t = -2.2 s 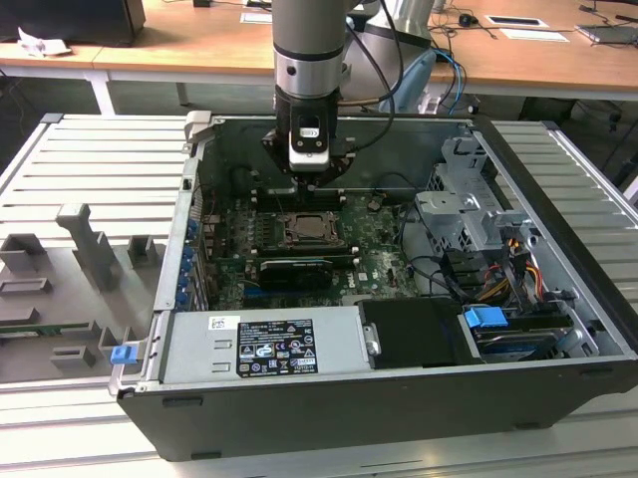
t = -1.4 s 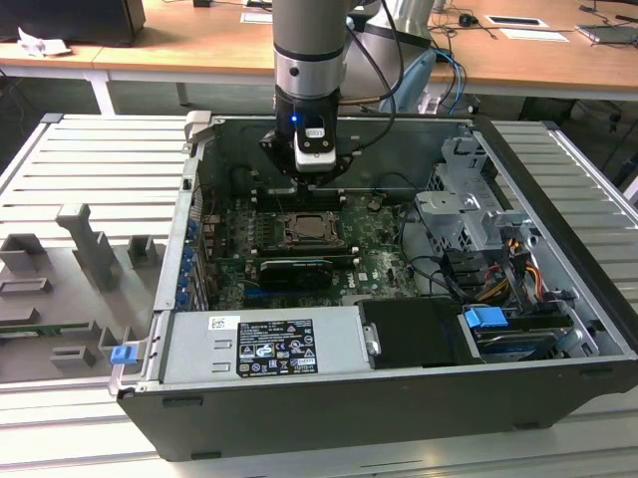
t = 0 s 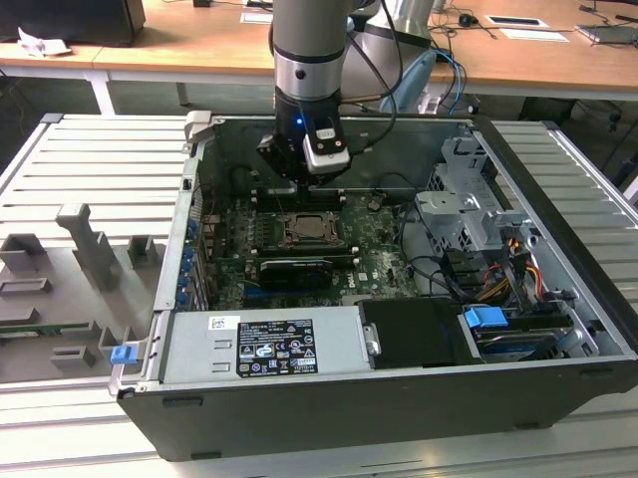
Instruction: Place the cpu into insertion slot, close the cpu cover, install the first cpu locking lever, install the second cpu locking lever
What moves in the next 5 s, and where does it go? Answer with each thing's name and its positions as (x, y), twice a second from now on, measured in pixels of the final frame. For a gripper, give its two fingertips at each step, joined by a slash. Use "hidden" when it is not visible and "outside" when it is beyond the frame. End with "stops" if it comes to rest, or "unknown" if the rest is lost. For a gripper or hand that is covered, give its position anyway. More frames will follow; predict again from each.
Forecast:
gripper: (304, 204)/(303, 204) (303, 204)/(303, 204) (303, 204)/(302, 204) (303, 201)/(302, 201) (302, 201)/(302, 201) (301, 201)/(301, 201) (301, 201)/(300, 201) (300, 201)/(300, 201) (297, 202)/(296, 202) (288, 203)/(288, 203) (287, 203)/(287, 203)

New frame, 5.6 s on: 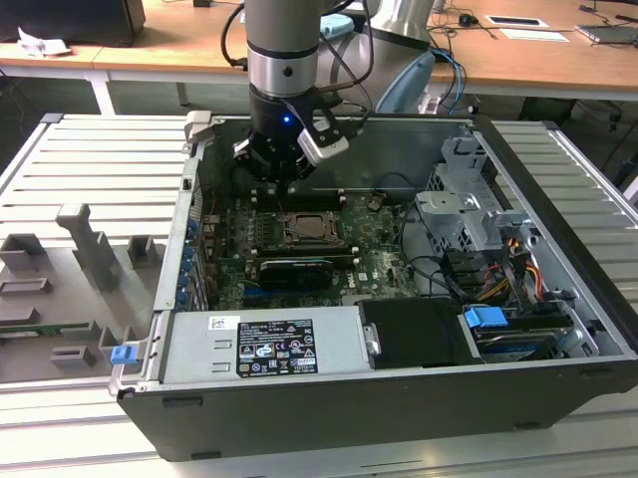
gripper: (284, 203)/(283, 203) (276, 203)/(276, 203) (271, 202)/(271, 202) (267, 201)/(267, 201) (265, 198)/(265, 198) (264, 195)/(264, 195) (263, 194)/(263, 194) (263, 193)/(263, 193) (267, 193)/(266, 193) (274, 192)/(274, 193) (280, 192)/(279, 192)

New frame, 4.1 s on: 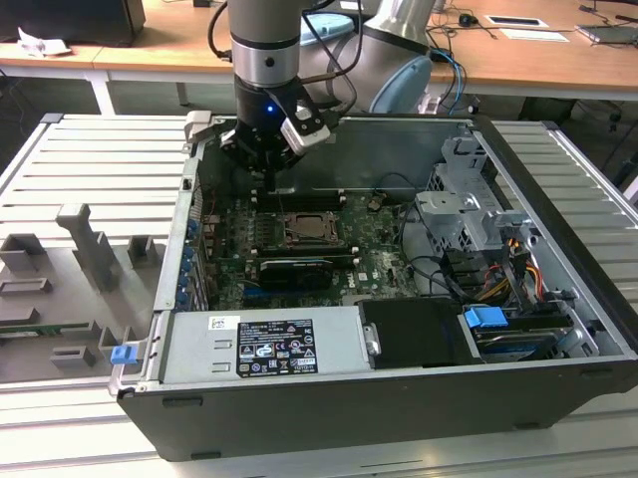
metal CPU locking lever: (279, 202) (282, 201) (287, 201) (300, 203) (305, 204) stops
gripper: (268, 193)/(268, 193) (275, 192)/(275, 193) (282, 192)/(281, 192) (289, 192)/(288, 192) (295, 192)/(295, 192) (300, 188)/(299, 188) (299, 191)/(299, 192) stops

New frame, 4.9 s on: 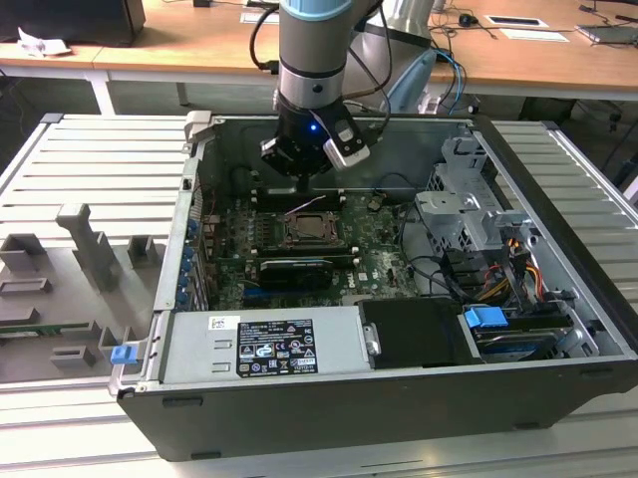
gripper: (302, 192)/(301, 192) (304, 196)/(303, 196) (305, 198)/(304, 198) (307, 199)/(307, 199) (311, 200)/(311, 200) (312, 200)/(311, 200) (313, 201)/(313, 201) (317, 204)/(316, 205) (317, 206)/(317, 206) stops

